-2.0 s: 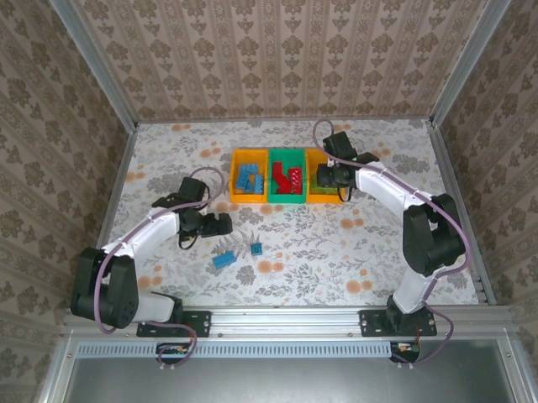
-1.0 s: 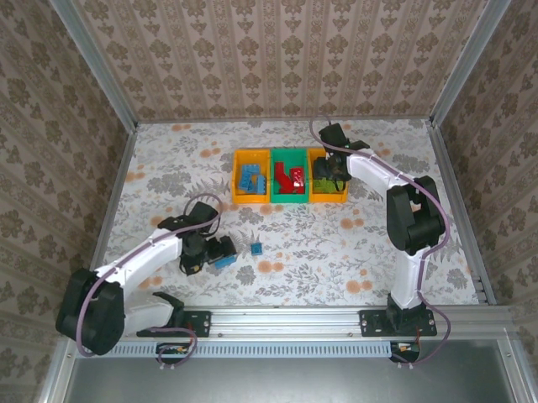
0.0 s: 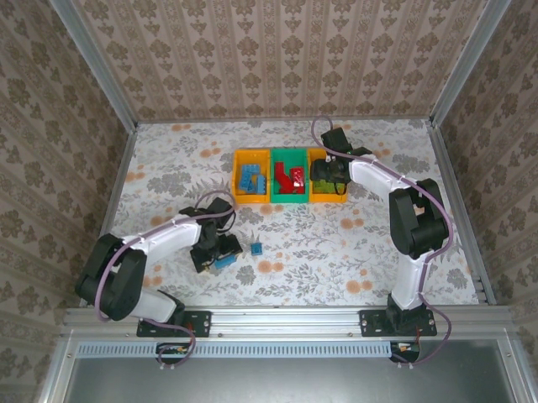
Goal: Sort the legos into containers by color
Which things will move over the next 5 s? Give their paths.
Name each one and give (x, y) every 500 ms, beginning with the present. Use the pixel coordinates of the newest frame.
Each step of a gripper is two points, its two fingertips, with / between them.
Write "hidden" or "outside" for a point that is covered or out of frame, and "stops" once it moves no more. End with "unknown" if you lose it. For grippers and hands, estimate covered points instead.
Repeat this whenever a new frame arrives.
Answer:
long blue lego brick: (224, 260) (224, 260) (224, 260) (224, 261) (224, 257) hidden hidden hidden (250, 168) stops
robot's left gripper: (208, 267)/(233, 255) (207, 262)/(232, 251) (209, 263)/(235, 253) (212, 264)/(235, 255) (215, 262)/(232, 255) (217, 227)/(234, 222) (241, 181)/(257, 180) (246, 165)/(261, 163) (246, 162)/(263, 158) (249, 162)/(272, 154) (224, 163)/(248, 152)
robot's right gripper: (317, 174)/(335, 175) (316, 173)/(336, 175) (316, 173)/(338, 175) (316, 173)/(338, 175) (317, 174)/(339, 175) (317, 172)/(339, 173) (311, 180)/(334, 178) (292, 207)/(314, 200) (277, 230)/(298, 220) (258, 240)/(280, 230) (248, 256)/(269, 248)

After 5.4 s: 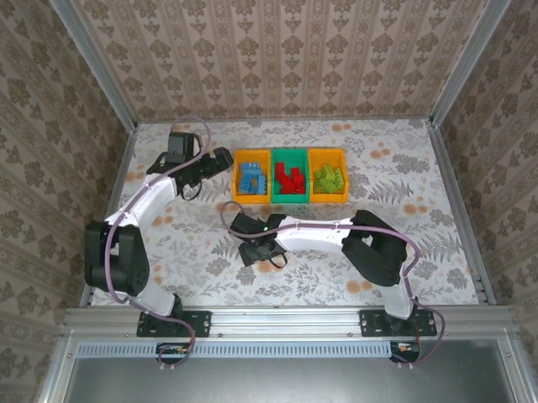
robot's left gripper: (205, 173)/(228, 160) (201, 181)/(224, 168) (197, 183)/(221, 171) (191, 187)/(217, 178) (189, 191)/(215, 182) (189, 191)/(215, 182) (178, 195)/(205, 185) (161, 196)/(191, 185) (158, 199)/(188, 189) (152, 201)/(182, 191) (150, 200)/(181, 195)
robot's right gripper: (250, 256)/(270, 249) (253, 254)/(263, 249) (255, 238)/(263, 235) (251, 179)/(259, 180) (251, 165)/(260, 167) (246, 163)/(262, 169) (274, 158)/(303, 152) (373, 187)/(405, 191) (375, 184)/(406, 190) (370, 182)/(401, 186) (365, 183)/(395, 186)

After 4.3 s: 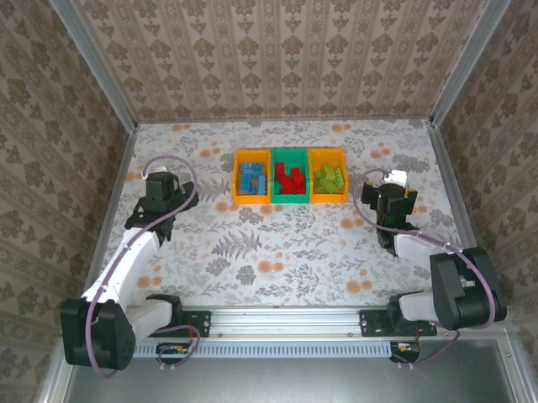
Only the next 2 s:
robot's left gripper: (156, 199)/(186, 189) (148, 201)/(179, 192) (157, 193)/(187, 191) (163, 194)/(192, 195) (165, 192)/(193, 193)
robot's right gripper: (373, 184)/(404, 190) (367, 184)/(397, 188) (363, 184)/(393, 186) stops

